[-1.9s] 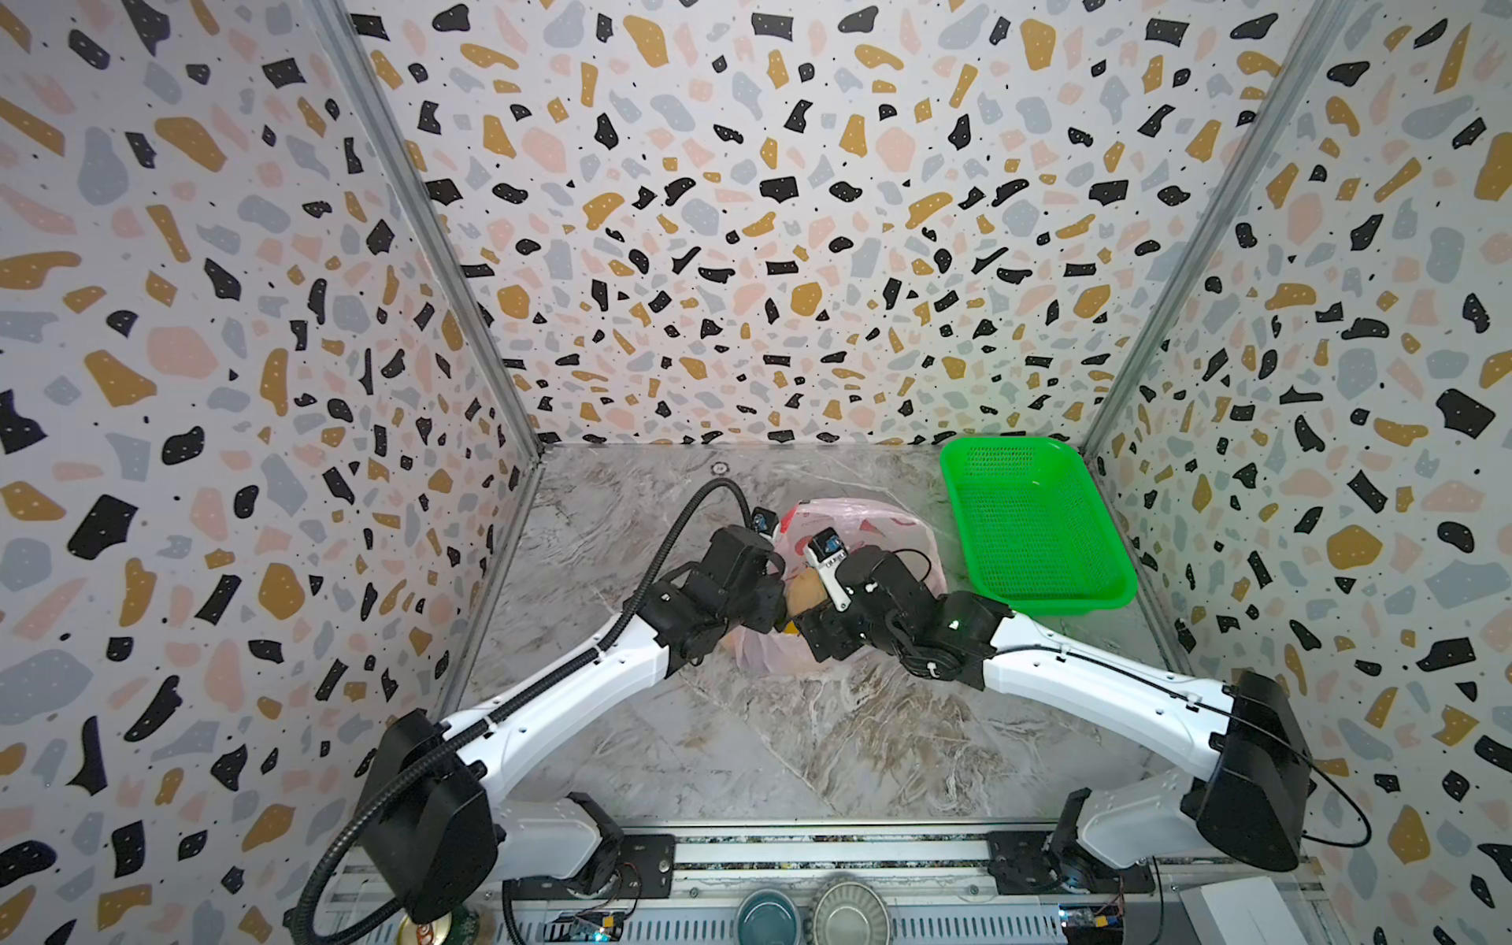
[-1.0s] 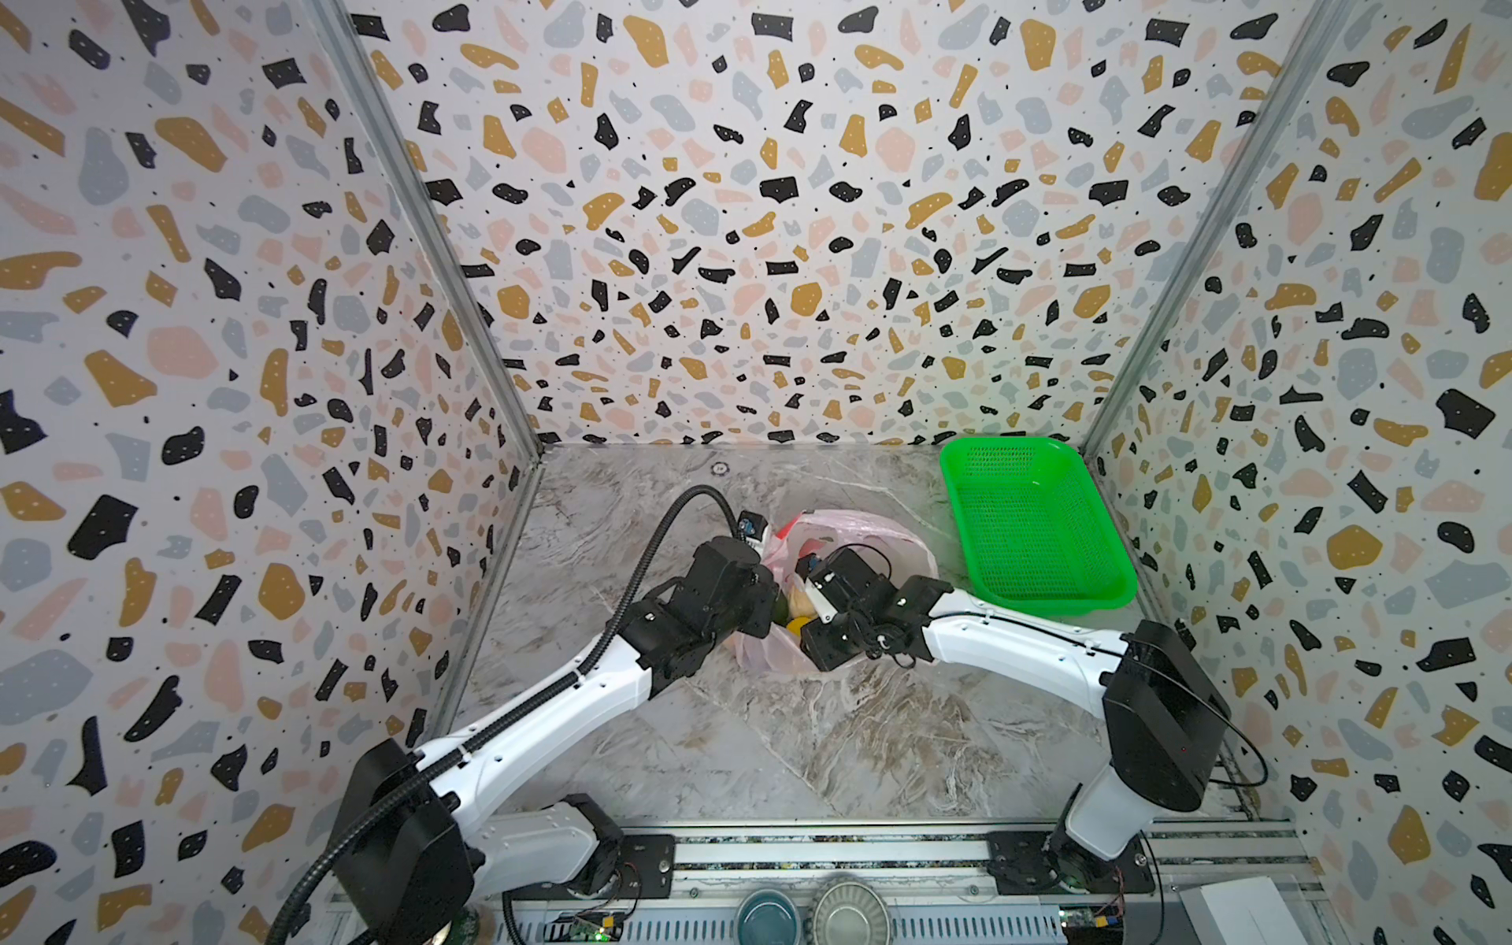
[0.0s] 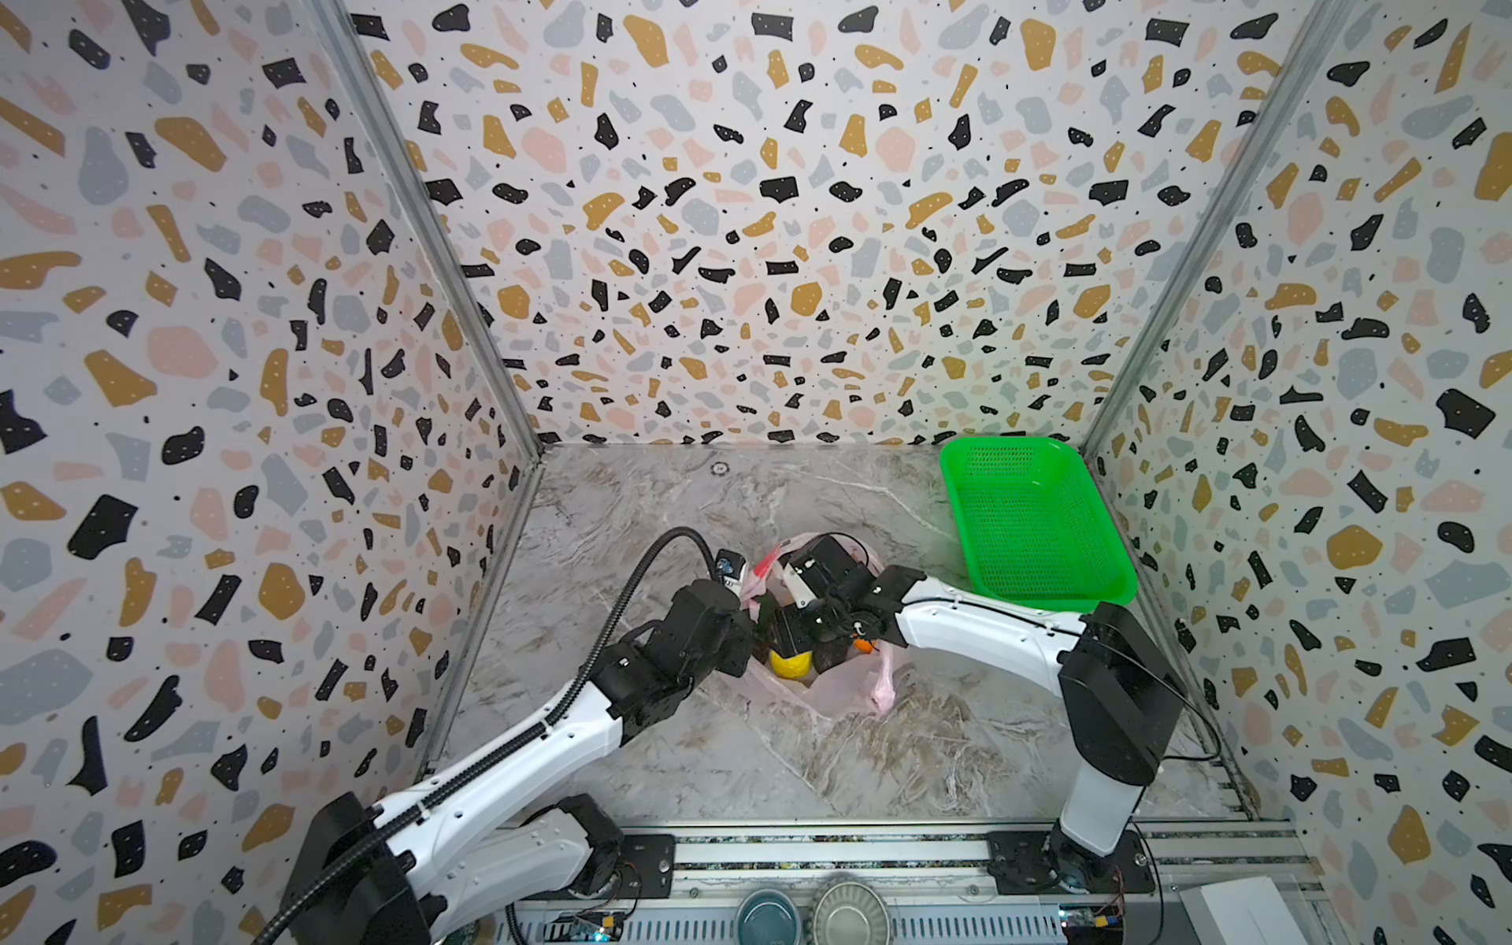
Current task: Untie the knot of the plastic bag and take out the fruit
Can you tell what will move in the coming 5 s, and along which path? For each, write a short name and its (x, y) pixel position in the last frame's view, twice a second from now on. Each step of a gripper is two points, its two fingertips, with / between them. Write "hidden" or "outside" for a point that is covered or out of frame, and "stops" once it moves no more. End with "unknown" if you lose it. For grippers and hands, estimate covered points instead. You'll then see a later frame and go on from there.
pink plastic bag: (822, 643) (826, 613) (845, 601) (858, 593) (862, 598) (860, 603) stops
yellow lemon: (791, 659) (798, 634) (829, 625) hidden (827, 631) (827, 631) (829, 631) (827, 636) (829, 640) (829, 643) hidden
beige round fruit: hidden (796, 595) (831, 585) hidden hidden hidden (829, 591) (824, 593) (824, 593) hidden (822, 594)
black avocado: hidden (829, 617) (862, 610) hidden hidden hidden hidden hidden hidden hidden hidden
light green spotted fruit: hidden (829, 588) hidden (874, 569) (873, 571) (869, 572) (869, 577) (867, 581) hidden hidden (858, 579)
small orange: (862, 640) (856, 609) (888, 599) (895, 593) (895, 595) (898, 600) (899, 602) (895, 600) hidden hidden (888, 598)
dark green fruit: hidden (765, 614) (796, 602) hidden hidden hidden (793, 591) (787, 596) (791, 598) hidden hidden
left gripper: (751, 636)/(756, 645) (745, 638)/(750, 647) (767, 634)/(771, 643) (772, 635)/(777, 644) (792, 615)/(788, 641) (811, 604)/(799, 636) (772, 601)/(774, 612) (766, 607)/(771, 616) (770, 620)/(775, 629) stops
right gripper: (768, 612)/(782, 654) (810, 564)/(813, 596) (852, 553)/(854, 586) (810, 614)/(822, 649) (796, 647)/(811, 682) (802, 658)/(816, 691) (811, 667)/(825, 700) (812, 666)/(825, 698) (803, 616)/(808, 656) (792, 606)/(801, 652) (773, 694)/(807, 724)

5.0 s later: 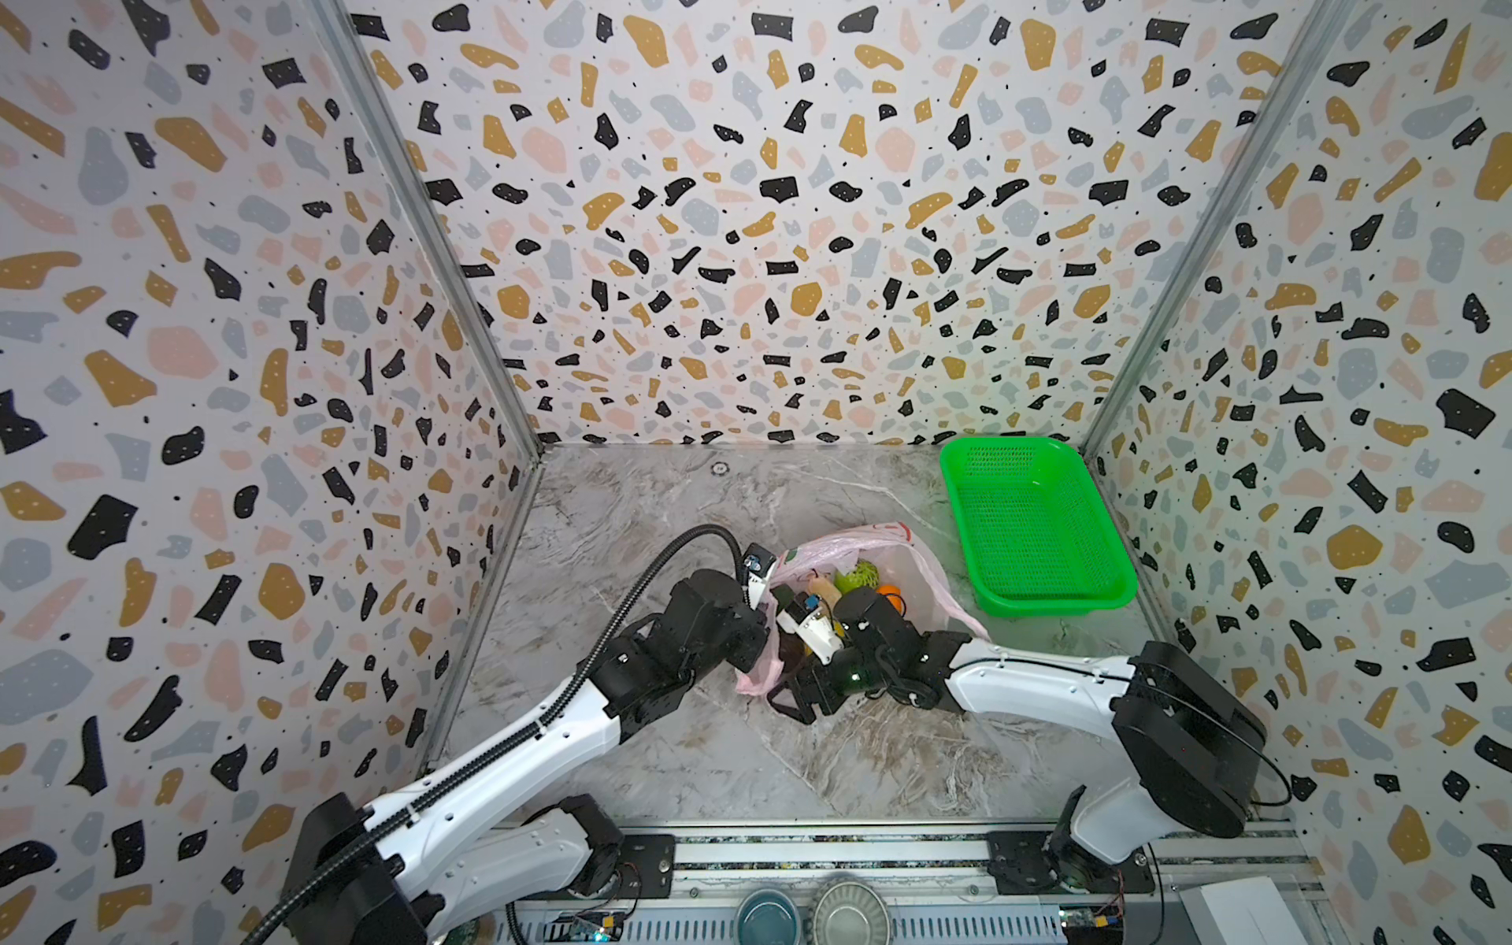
pink plastic bag: (855, 610) (855, 626) (848, 628) (836, 631) (827, 628) (841, 610) (865, 612) (853, 626) (855, 624) (863, 616) (865, 614)
left gripper: (765, 628)/(770, 638) (796, 628)/(782, 666) (798, 614)/(784, 650) (770, 626)/(763, 647) (765, 633)/(768, 645) (772, 643)/(775, 652) (789, 643)/(789, 652) (782, 666)/(784, 676) (784, 661)/(787, 671) (790, 652)/(793, 661) (791, 648)/(794, 657)
right gripper: (772, 692)/(806, 723) (782, 723)/(820, 747) (782, 723)/(817, 749) (791, 711)/(824, 742) (796, 600)/(803, 640) (839, 560)/(853, 588) (798, 602)/(810, 640) (806, 619)/(817, 659) (810, 631)/(820, 669) (806, 647)/(820, 684) (828, 631)/(846, 676)

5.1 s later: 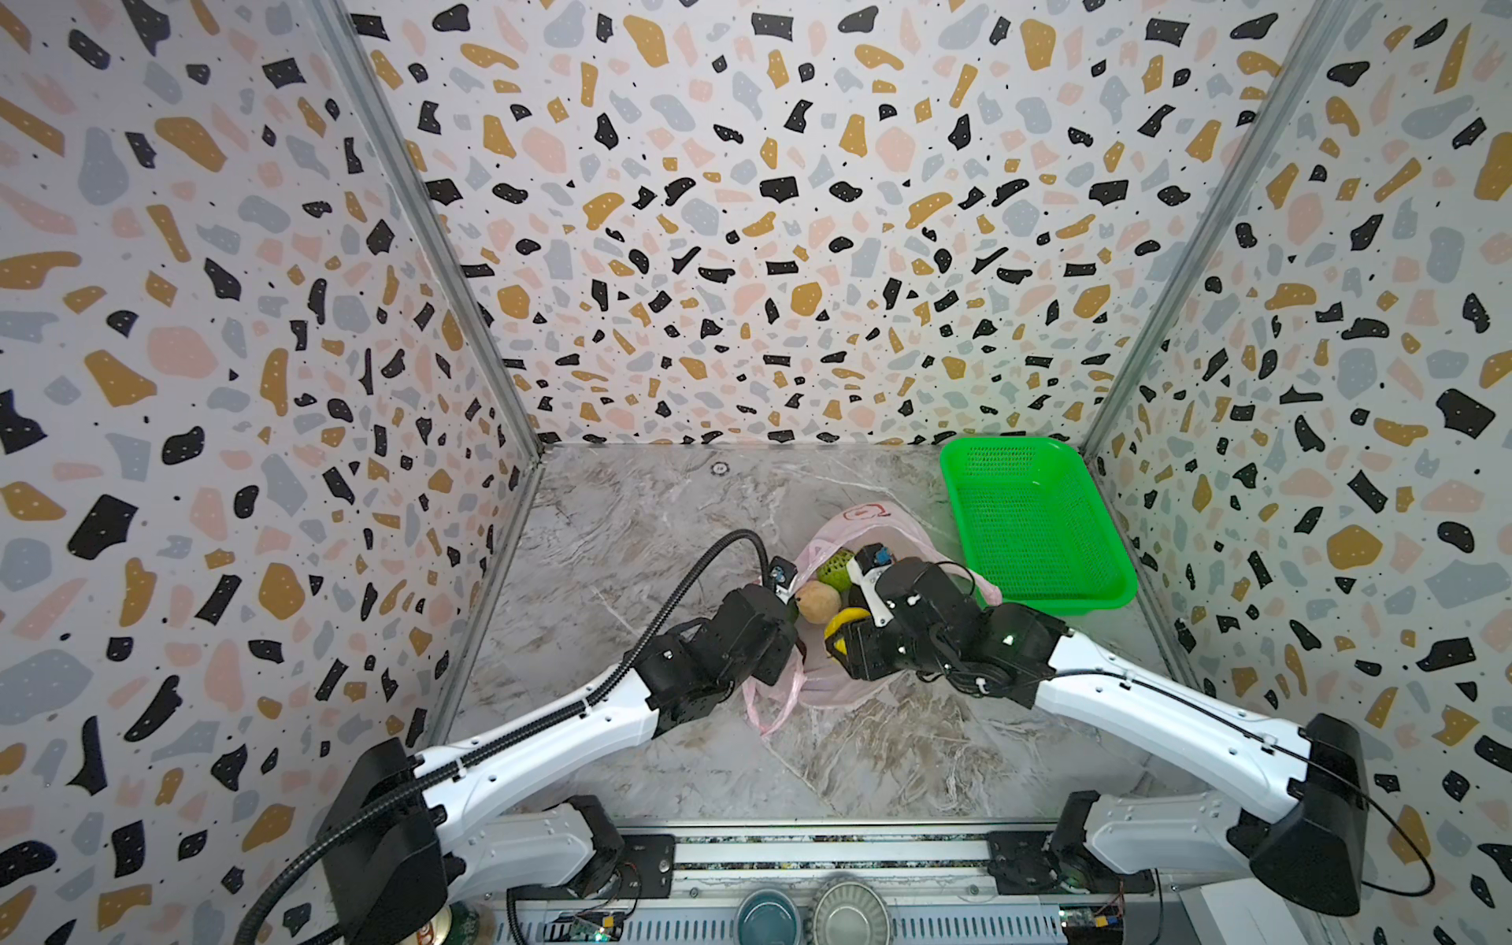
yellow lemon: (848, 633) (950, 494) (1030, 497) (1027, 541) stops
right gripper: (834, 626)/(853, 673) (933, 487)/(950, 529) (1018, 486)/(1026, 517) (1017, 523)/(1031, 554) (1013, 517)/(1040, 552) (1003, 491)/(1016, 524) (905, 522)/(934, 563) (828, 617)/(859, 658) (823, 651)/(846, 689) (817, 636)/(834, 673) (803, 607)/(815, 647)

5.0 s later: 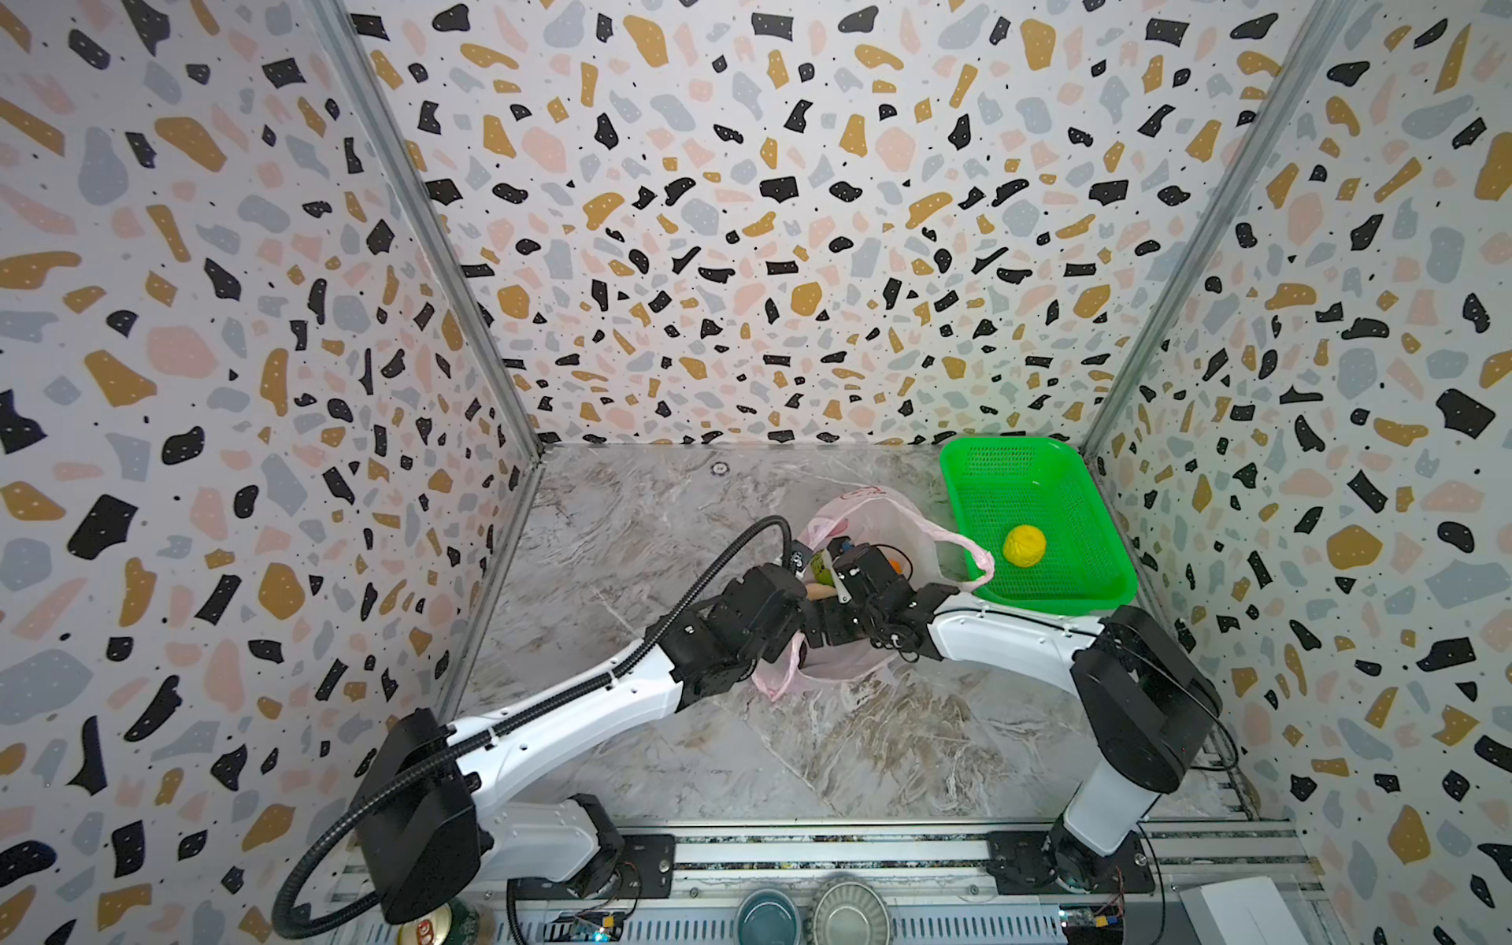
beige round fruit: (820, 600) hidden (824, 598) (826, 608) (868, 572) (937, 501) (978, 458) hidden hidden hidden hidden
right gripper: (803, 607)/(815, 647) (807, 594)/(813, 630) (811, 591)/(817, 627) (811, 611)/(823, 648) (850, 581)/(866, 619) (917, 510)/(934, 548) (962, 476)/(980, 513) (973, 496)/(991, 532) (985, 517)/(1002, 551) (969, 540)/(988, 574) (912, 567)/(934, 602)

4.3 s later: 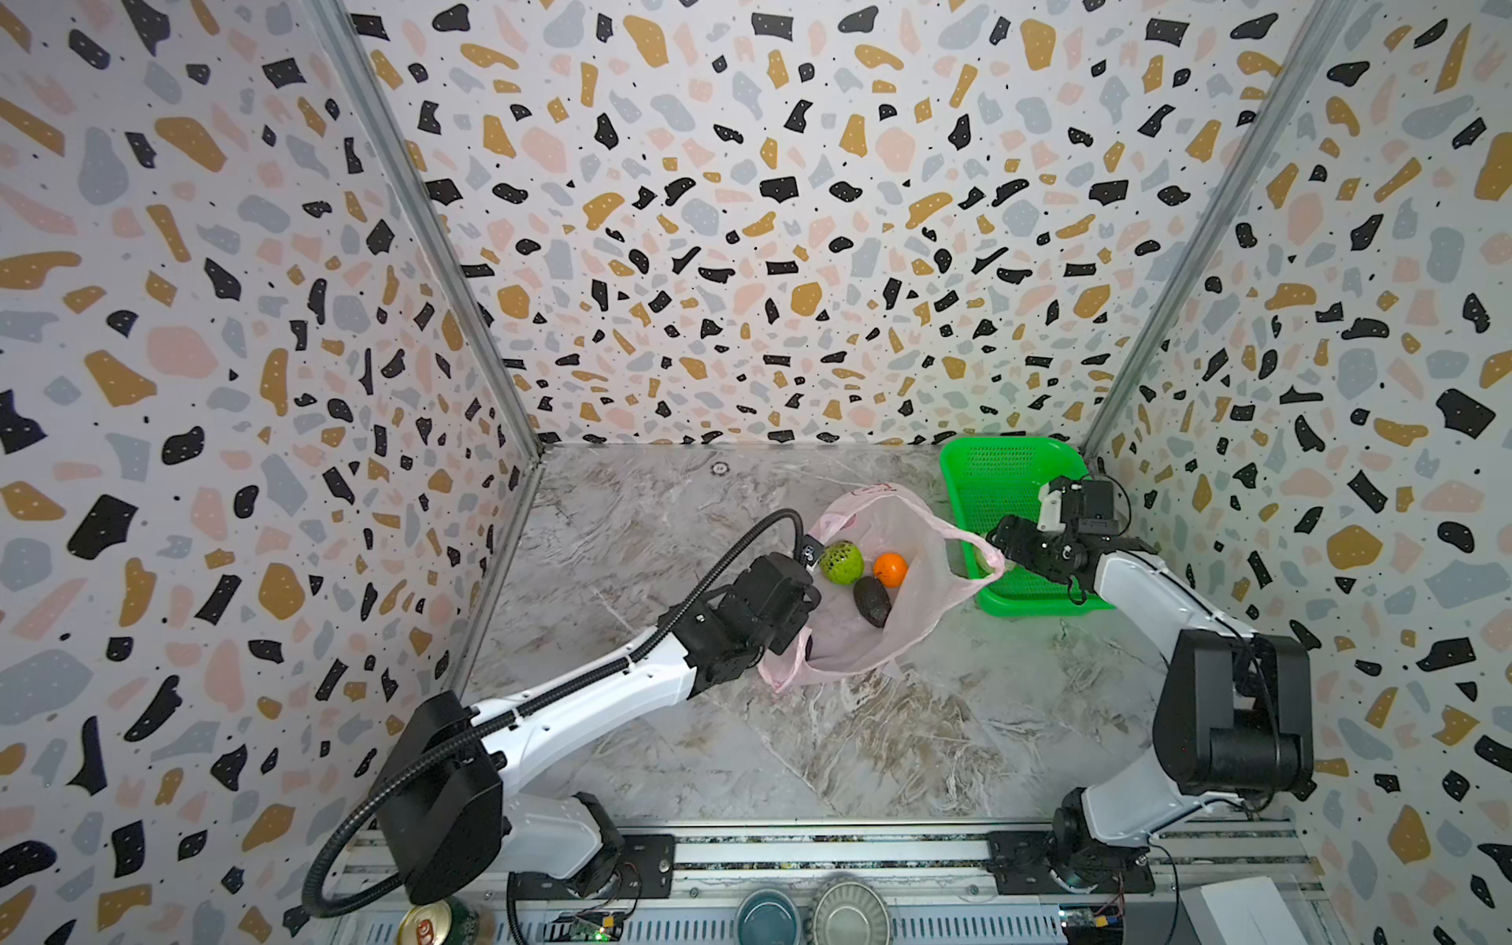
black avocado: (872, 600) hidden hidden hidden hidden hidden hidden hidden hidden hidden (872, 541)
right gripper: (992, 529)/(1009, 562) (935, 556)/(956, 591) (877, 583)/(902, 620) (832, 604)/(858, 641) (832, 598)/(851, 635) (832, 593)/(844, 629) (834, 588)/(842, 623) (842, 589)/(852, 622) (840, 585)/(850, 619) (844, 557)/(861, 594) (848, 529)/(872, 569)

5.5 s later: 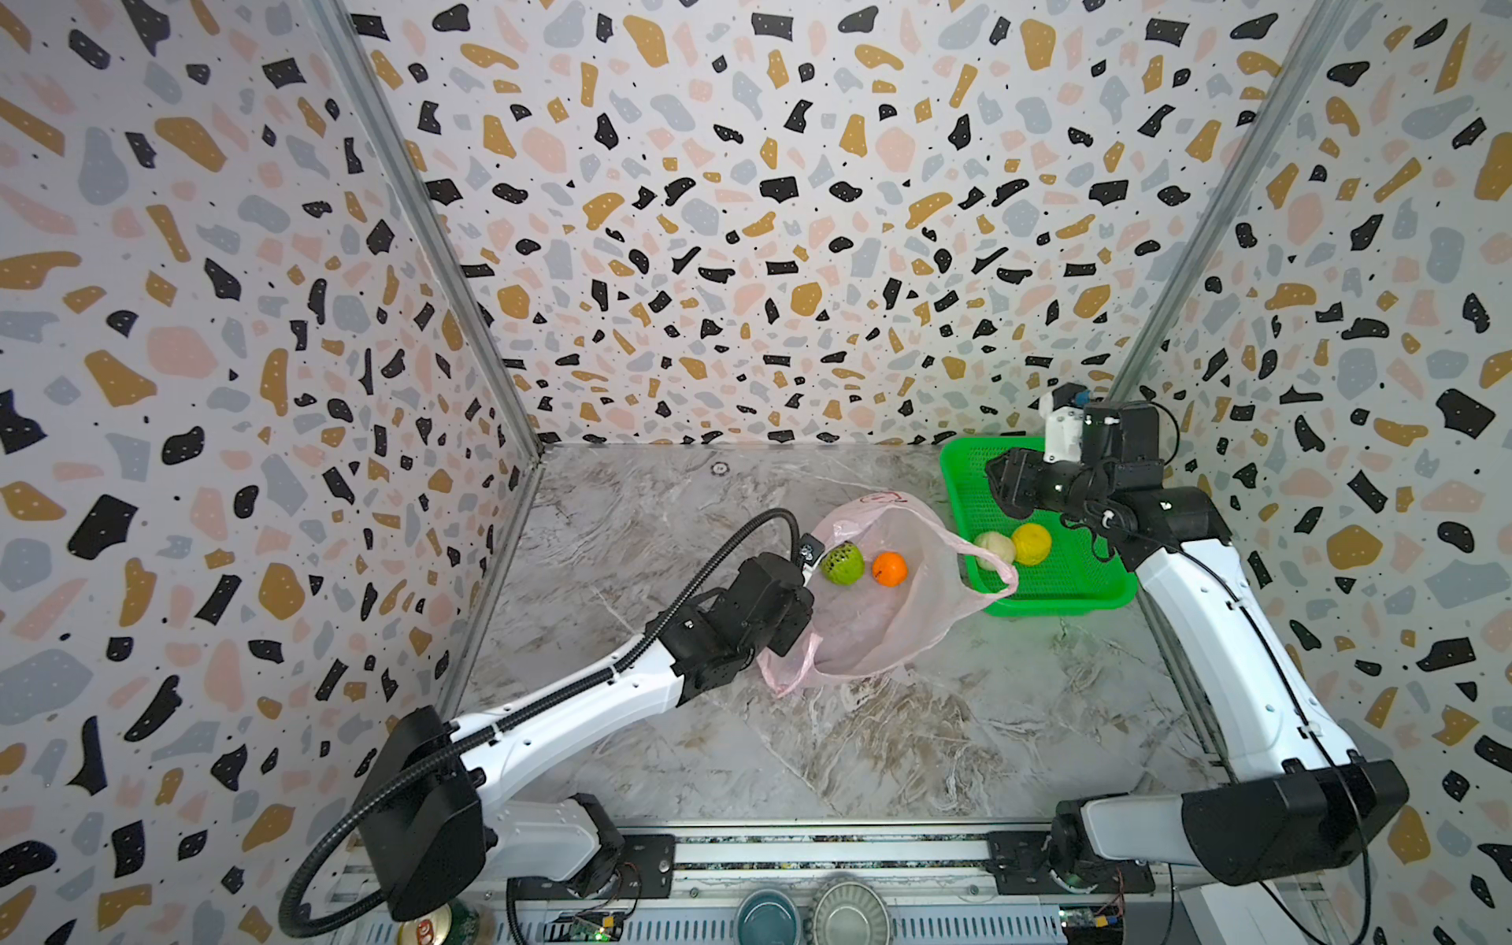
yellow lemon: (1030, 543) (1030, 543) (1029, 538) (1021, 522) (1016, 513) hidden (1016, 513) stops
black avocado: (1009, 482) (1042, 548) (1042, 562) (1042, 574) (1042, 581) (1042, 581) (1042, 581) (1042, 581) (1042, 581) hidden hidden
right gripper: (990, 468)/(1009, 510) (1030, 534)/(1042, 574) (1027, 535)/(1044, 576) (1026, 503)/(1041, 539) (984, 485)/(1003, 523) (885, 533)/(916, 577) (836, 631)/(865, 669) (830, 614)/(849, 650) (824, 587)/(835, 623) (825, 563)/(831, 595) (824, 555)/(829, 584)

